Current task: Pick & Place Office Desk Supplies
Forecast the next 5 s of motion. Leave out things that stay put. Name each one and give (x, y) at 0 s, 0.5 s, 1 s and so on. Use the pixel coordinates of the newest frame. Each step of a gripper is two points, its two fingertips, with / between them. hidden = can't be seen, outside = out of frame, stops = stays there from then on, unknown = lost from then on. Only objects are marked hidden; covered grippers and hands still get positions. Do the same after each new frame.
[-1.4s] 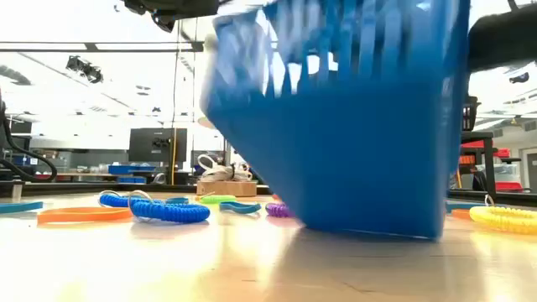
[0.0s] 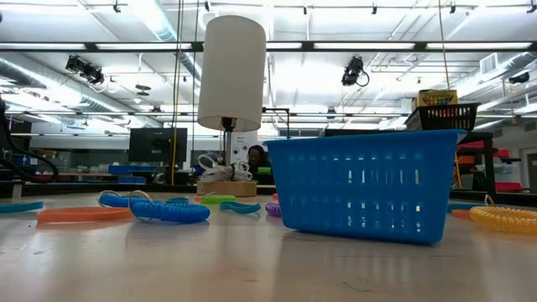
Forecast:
teal rubber band: (463, 207) (463, 207) (463, 207) (463, 207) (462, 207) (447, 183) (412, 124) (391, 88) hidden hidden hidden
robot's left gripper: outside (160, 16)/(157, 12) (177, 71)/(175, 68) (181, 80)/(179, 78) stops
robot's right gripper: outside (415, 40)/(414, 41) (431, 129)/(422, 134) (470, 173)/(450, 176) (497, 209)/(477, 208) (477, 207)/(477, 207) (426, 127)/(426, 127) (397, 107)/(397, 107) (405, 117)/(385, 122) (464, 162)/(434, 158) (472, 211)/(444, 206)

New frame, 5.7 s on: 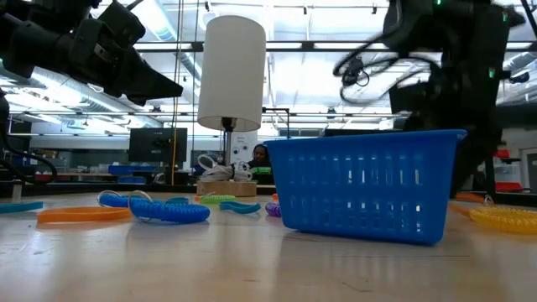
orange rubber band: (467, 205) (394, 120) (375, 123) (370, 190) (365, 211) stops
robot's left gripper: (182, 93)/(181, 91) (184, 94)/(182, 92) (185, 90)/(184, 88) (195, 92)/(192, 87) (223, 125)/(210, 122) (244, 158)/(228, 162) (245, 205)/(230, 211) (240, 212)/(238, 213) (256, 180)/(256, 180) (246, 185)/(243, 186) (263, 198)/(245, 205)
robot's right gripper: (445, 196)/(445, 196) (379, 104)/(379, 104) (357, 118)/(357, 118) (363, 149)/(344, 149) (363, 113)/(339, 116) (386, 95)/(367, 96) (395, 90)/(374, 93) (390, 86)/(370, 90) stops

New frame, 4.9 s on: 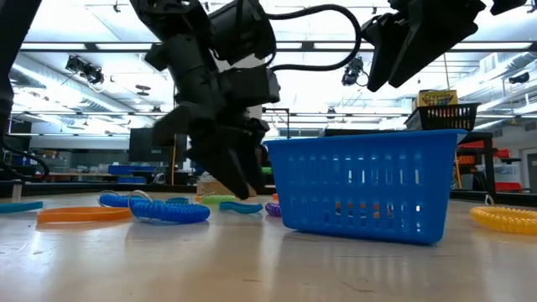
teal rubber band: (241, 207) (241, 207) (245, 197) (256, 157) hidden hidden hidden hidden hidden hidden hidden
robot's left gripper: (260, 194)/(244, 201) (259, 215)/(246, 219) (256, 209)/(256, 209) (280, 134)/(280, 134) (326, 59)/(326, 59) (345, 85)/(340, 83) (351, 93)/(330, 82) (320, 125)/(303, 120) (249, 141)/(236, 137) (199, 173)/(188, 171) (183, 195)/(177, 196)
robot's right gripper: (391, 87)/(371, 90) (390, 86)/(369, 90) (390, 86)/(369, 90) (392, 87)/(371, 91) (392, 87)/(372, 91) (393, 88)/(372, 92) (382, 77)/(365, 81) outside (420, 26)/(402, 40) (420, 32)/(401, 44) (420, 31)/(401, 43)

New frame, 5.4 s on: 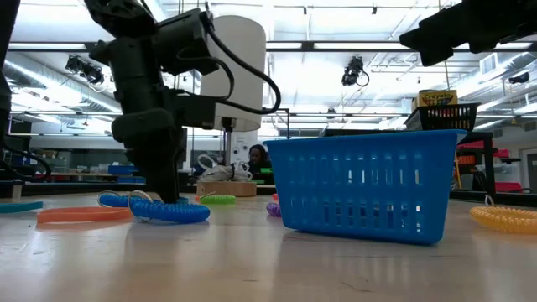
teal rubber band: (170, 202) (223, 147) (276, 92) (308, 59) hidden hidden hidden hidden hidden hidden hidden
robot's left gripper: (172, 204)/(170, 207) (180, 202)/(180, 202) (257, 107)/(257, 107) (313, 38)/(313, 37) (313, 104)/(307, 92) (294, 148)/(292, 138) (234, 176)/(244, 181) (223, 183)/(236, 186) (211, 193)/(226, 197) (212, 206)/(221, 209) (232, 194)/(232, 194)

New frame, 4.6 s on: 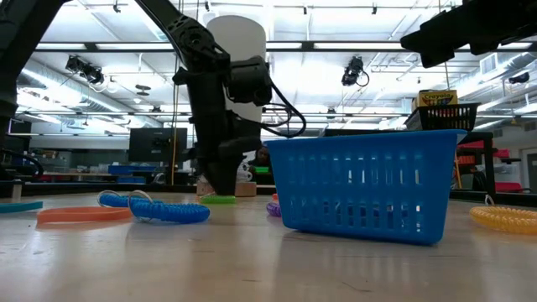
robot's left gripper: (215, 207)/(219, 208) (242, 181)/(242, 181) (223, 181)/(226, 184) (220, 192)/(230, 198) (225, 199)/(234, 203) (224, 206)/(231, 209) (226, 208)/(227, 208) (238, 188)/(238, 188) (233, 182)/(234, 182) (229, 194)/(236, 198) (226, 208)/(233, 210)

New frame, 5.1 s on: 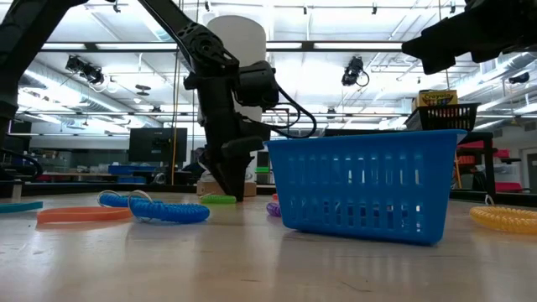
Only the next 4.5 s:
orange rubber band: (224, 198) (224, 198) (239, 191) (279, 149) (320, 120) (346, 141) (368, 153) (366, 146) (363, 140) (357, 150)
robot's left gripper: (227, 208)/(233, 210) (232, 207)/(232, 207) (241, 191)/(241, 191) (282, 138)/(282, 138) (340, 68)/(340, 68) (358, 117)/(358, 116) (362, 140)/(363, 136) (361, 140)/(363, 131) (355, 133)/(353, 123) (358, 131)/(358, 126)
robot's right gripper: (421, 36)/(402, 48) (421, 35)/(402, 48) (421, 36)/(402, 48) (421, 36)/(402, 48) (421, 36)/(402, 48) (422, 41)/(403, 52) (422, 41)/(403, 53) (422, 41)/(403, 53) (415, 60)/(396, 70) (416, 62)/(396, 72)

